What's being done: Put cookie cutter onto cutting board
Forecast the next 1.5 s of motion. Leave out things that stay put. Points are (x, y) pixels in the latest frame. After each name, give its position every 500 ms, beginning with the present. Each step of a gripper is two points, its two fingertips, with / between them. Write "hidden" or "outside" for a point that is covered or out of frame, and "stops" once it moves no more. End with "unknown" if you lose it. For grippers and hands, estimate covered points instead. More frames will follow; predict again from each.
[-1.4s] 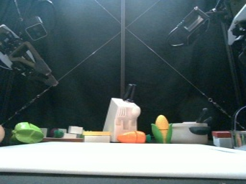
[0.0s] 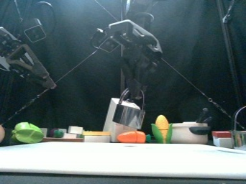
metal cookie cutter: (129, 112) (124, 120) (127, 124) (129, 131)
right gripper: (133, 98)/(138, 98) (128, 103)/(133, 104) (131, 107)/(136, 108) (130, 107)/(138, 109)

